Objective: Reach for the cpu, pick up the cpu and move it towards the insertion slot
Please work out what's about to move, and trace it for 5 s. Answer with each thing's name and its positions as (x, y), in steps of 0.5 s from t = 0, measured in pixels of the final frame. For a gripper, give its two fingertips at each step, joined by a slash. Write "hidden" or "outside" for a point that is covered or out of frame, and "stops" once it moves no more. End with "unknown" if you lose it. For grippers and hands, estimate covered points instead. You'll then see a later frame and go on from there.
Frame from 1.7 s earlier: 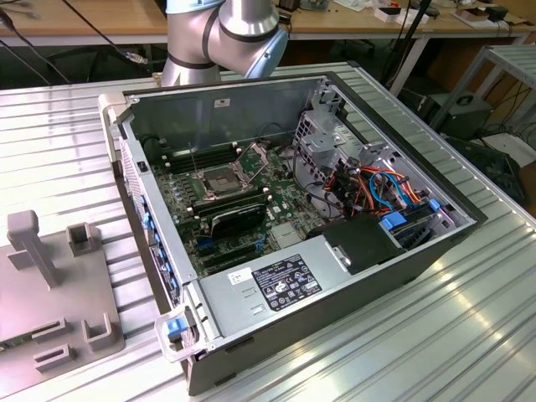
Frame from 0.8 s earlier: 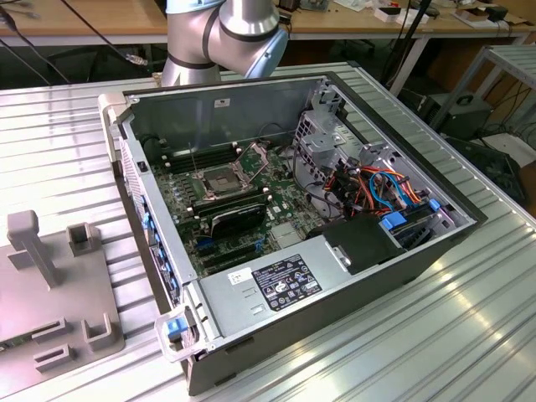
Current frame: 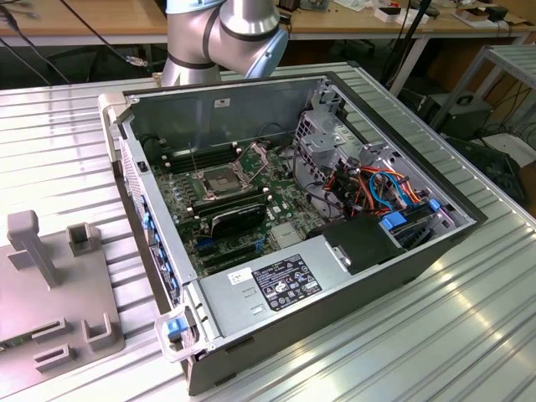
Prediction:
square silver CPU chip: hidden hidden hidden hidden hidden hidden (0, 182) (15, 179) (30, 176) (49, 173) (59, 171)
gripper: outside outside outside outside outside (17, 192)/outside (34, 189)/outside (51, 186)/outside (66, 183)/(10, 191) (80, 180)/(26, 187) (100, 176)/(48, 183)

